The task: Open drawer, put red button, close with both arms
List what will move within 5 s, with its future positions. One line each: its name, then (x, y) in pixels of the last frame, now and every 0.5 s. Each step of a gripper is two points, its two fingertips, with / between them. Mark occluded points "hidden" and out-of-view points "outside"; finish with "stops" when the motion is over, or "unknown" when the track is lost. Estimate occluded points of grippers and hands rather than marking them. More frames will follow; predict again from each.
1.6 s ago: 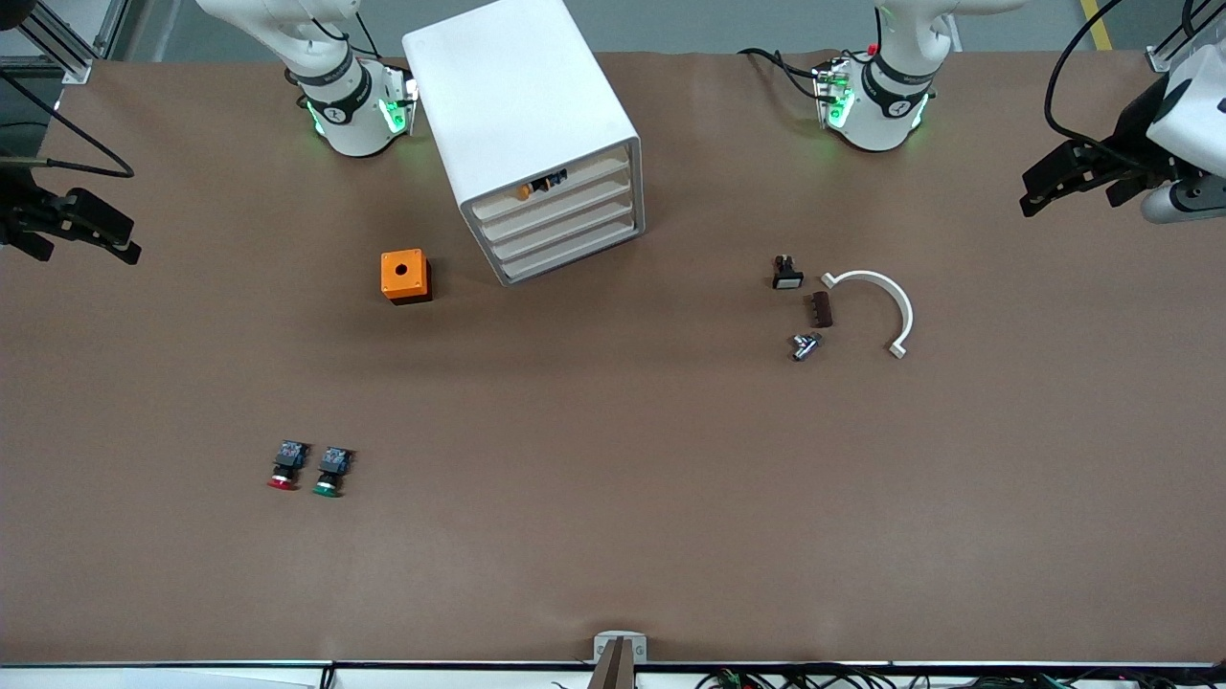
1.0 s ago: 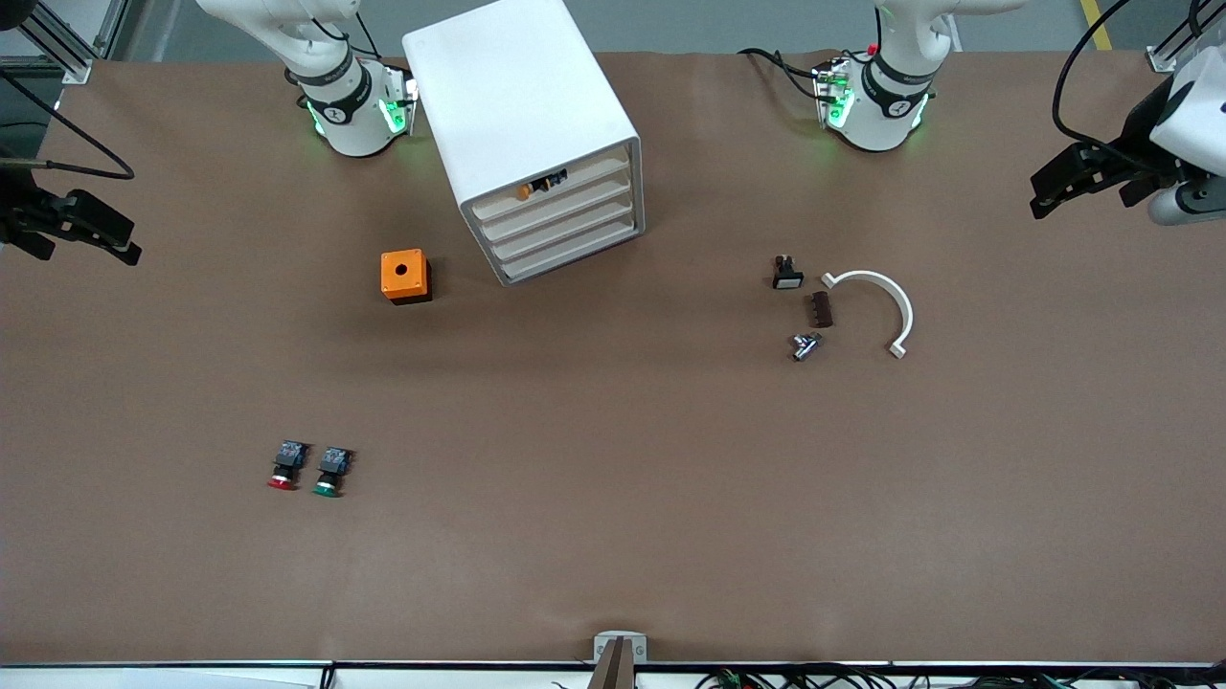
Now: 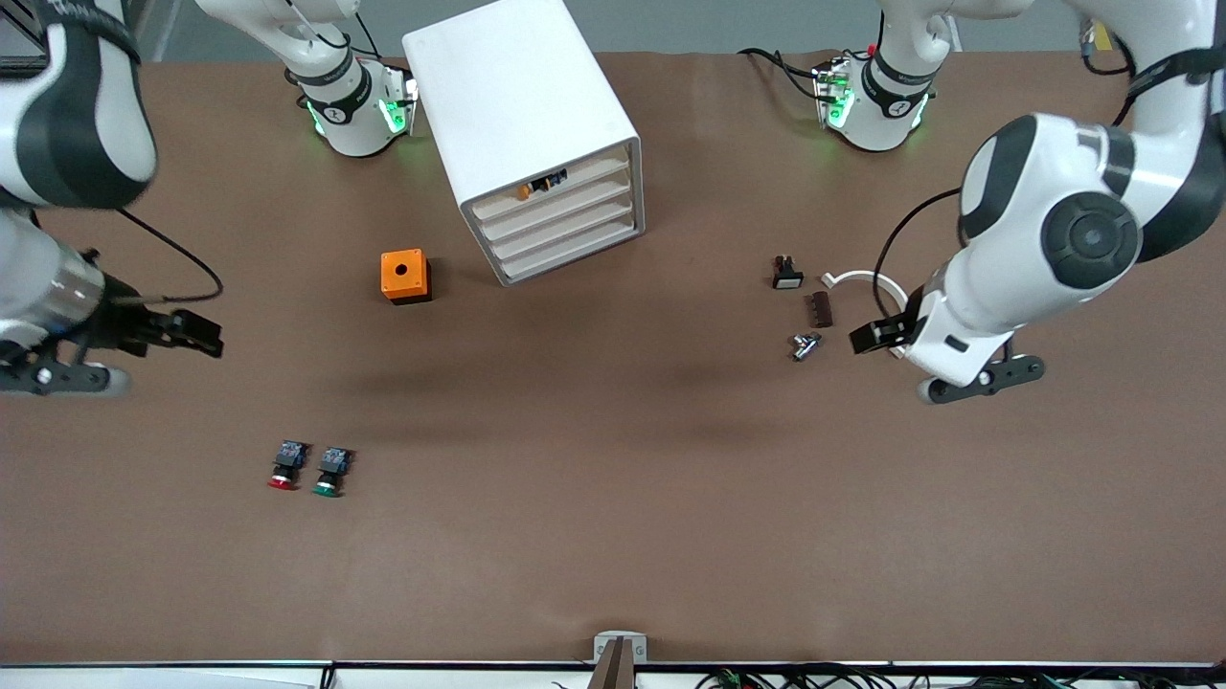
red push button: (287, 465) (287, 465) (287, 465) (287, 465) (287, 465) (287, 465) (280, 466) (270, 468) (286, 451) (355, 403) (443, 354)
white cabinet drawer: (531, 157) (531, 157) (531, 157) (531, 157) (531, 157) (531, 157) (531, 157) (531, 157) (532, 160) (545, 186) (570, 233)
robot's left gripper: (861, 347)/(923, 330) (746, 369)/(794, 340) (678, 345)/(716, 309) (624, 305)/(642, 258) (587, 285)/(589, 234) (573, 266)/(564, 226) (564, 241)/(557, 215) (561, 229)/(556, 209) (553, 213)/(551, 207) (568, 253)/(567, 246) (587, 293)/(587, 286)
robot's right gripper: (149, 351)/(218, 352) (211, 409)/(270, 410) (242, 442)/(296, 444) (257, 442)/(305, 449) (268, 442)/(312, 449) (282, 445)/(304, 448) (269, 460)/(290, 463) (246, 458)/(269, 461) (292, 420)/(314, 427) (372, 372)/(392, 387) (463, 325)/(478, 344)

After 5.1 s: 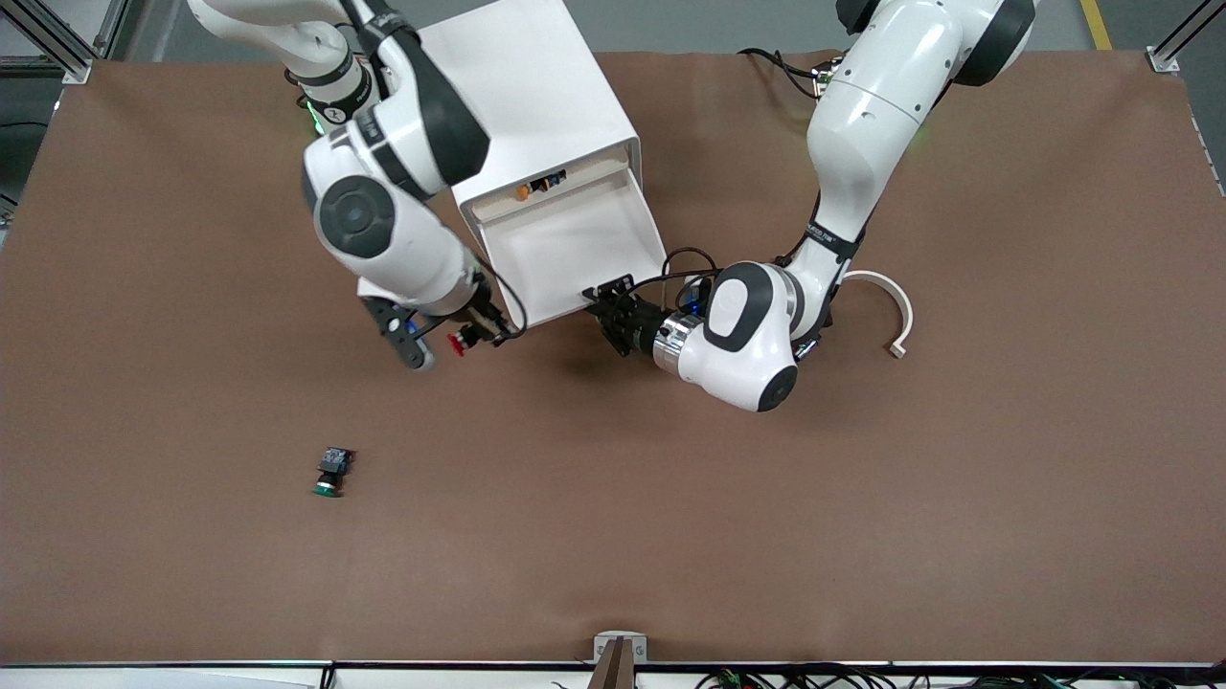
red push button: (469, 337) (522, 296) (551, 284) (560, 286) (563, 291) (565, 290) (567, 289) (567, 289) (565, 284) (553, 258) (541, 230)
white cabinet drawer: (571, 237) (571, 237) (571, 237) (571, 237) (571, 237) (571, 237) (571, 237) (571, 237) (568, 232) (555, 205) (540, 175)
robot's left gripper: (586, 304)/(584, 292) (606, 354)/(601, 306) (664, 399)/(656, 346) (721, 419)/(718, 362) (745, 425)/(752, 365) (748, 424)/(767, 368) (718, 403)/(757, 362) (651, 369)/(701, 348) (590, 330)/(641, 316) (568, 289)/(617, 275) (551, 252)/(600, 238)
robot's right gripper: (490, 307)/(506, 327) (540, 271)/(553, 292) (574, 262)/(585, 283) (581, 266)/(590, 287) (579, 257)/(598, 302) (511, 295)/(540, 342) (339, 328)/(379, 371) (162, 316)/(219, 339) (80, 297)/(150, 303) (54, 290)/(129, 295) (65, 266)/(142, 268)

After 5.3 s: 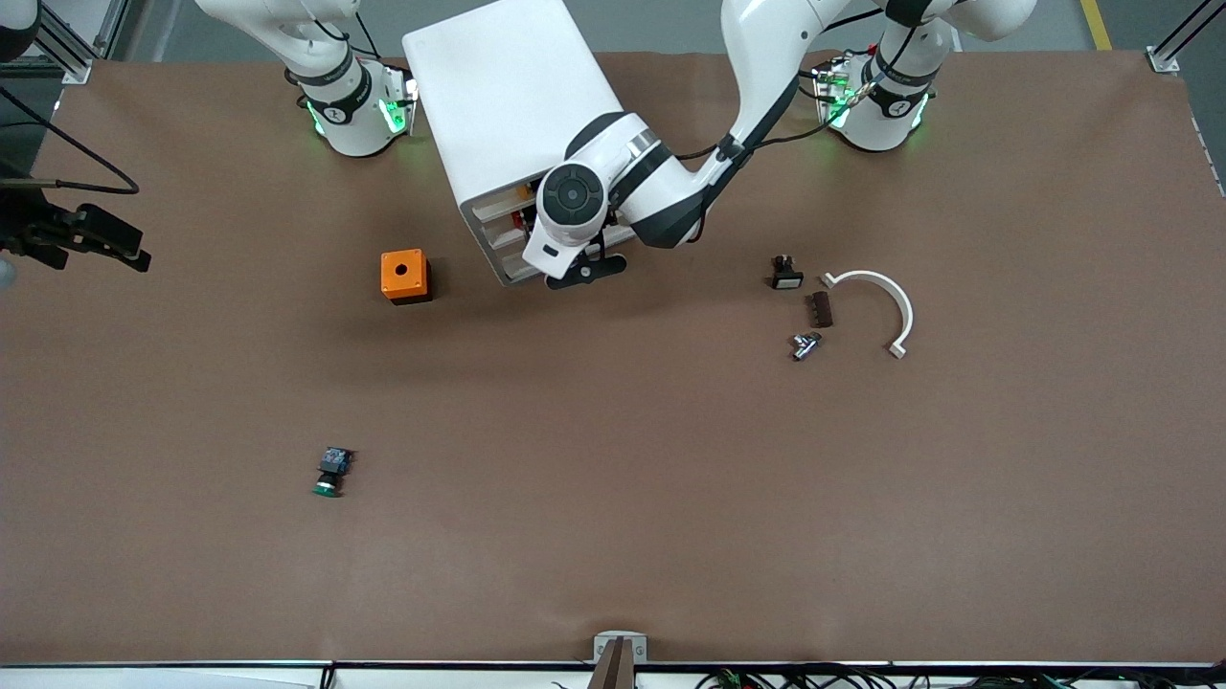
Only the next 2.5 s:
robot's left gripper: (545, 239)/(593, 226) (557, 264)/(604, 247) (699, 385)/(748, 354) (849, 385)/(904, 348) (950, 338)/(1018, 310) (1019, 274)/(1099, 261)

